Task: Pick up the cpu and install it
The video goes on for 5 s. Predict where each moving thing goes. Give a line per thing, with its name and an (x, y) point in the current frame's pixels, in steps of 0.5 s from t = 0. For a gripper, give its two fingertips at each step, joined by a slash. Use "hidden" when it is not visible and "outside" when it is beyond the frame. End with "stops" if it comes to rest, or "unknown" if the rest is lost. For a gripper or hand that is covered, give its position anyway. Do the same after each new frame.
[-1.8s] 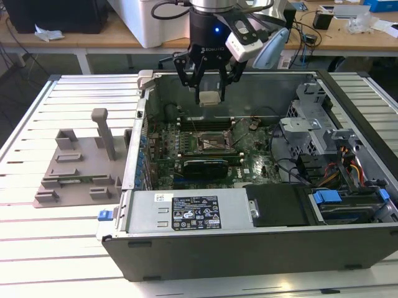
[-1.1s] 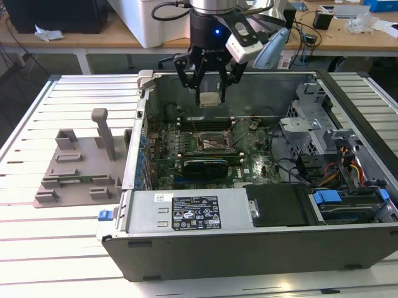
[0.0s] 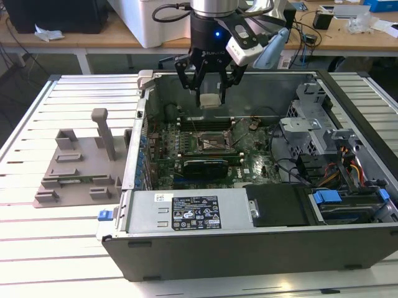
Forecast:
silver square CPU: (210, 101) (210, 101) (210, 102) (211, 102) (211, 104) (213, 106) (216, 110) (219, 113) (220, 116) stops
gripper: (220, 102)/(199, 104) (220, 102)/(199, 104) (220, 103)/(199, 105) (220, 104)/(199, 106) (220, 105)/(199, 107) (222, 107)/(202, 109) (225, 110)/(205, 112) (228, 114)/(208, 115) (229, 117)/(210, 119) stops

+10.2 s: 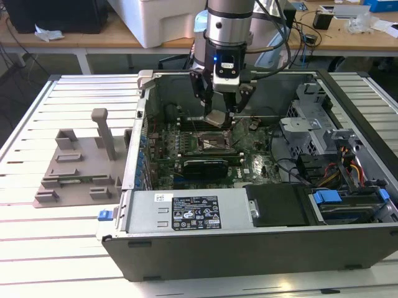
gripper: (226, 123)/(209, 116) (225, 123)/(209, 115) (224, 123)/(209, 115) (223, 124)/(209, 115) (223, 124)/(209, 114) (222, 124)/(209, 114) (221, 124)/(210, 113) (220, 124)/(210, 113) stops

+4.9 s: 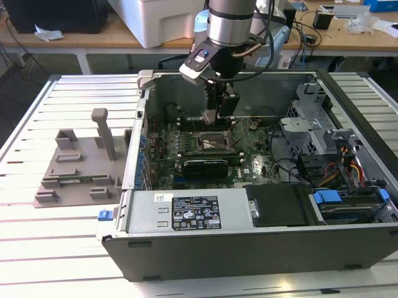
silver square CPU: (212, 116) (212, 116) (212, 115) (212, 115) (212, 115) (212, 115) (213, 119) (213, 122) (213, 125) (213, 129) (213, 132)
gripper: (218, 124)/(211, 112) (217, 124)/(212, 112) (216, 124)/(212, 112) (216, 124)/(213, 111) (215, 123)/(213, 111) (215, 124)/(213, 112) (216, 126)/(213, 114) (216, 130)/(213, 118) (216, 134)/(213, 122) (216, 137)/(214, 125) (216, 141)/(213, 129)

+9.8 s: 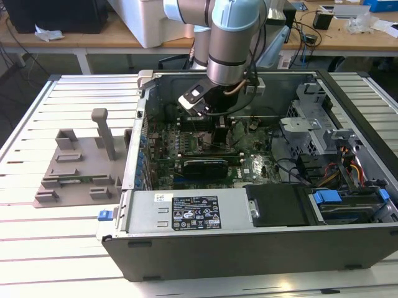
gripper: (214, 148)/(212, 134) (214, 147)/(212, 133) (216, 149)/(214, 134) (216, 147)/(214, 132) (217, 148)/(215, 133) (218, 148)/(216, 133) (218, 149)/(217, 134) (218, 147)/(217, 132) (218, 146)/(217, 131) (218, 144)/(216, 130) (215, 137)/(215, 137)

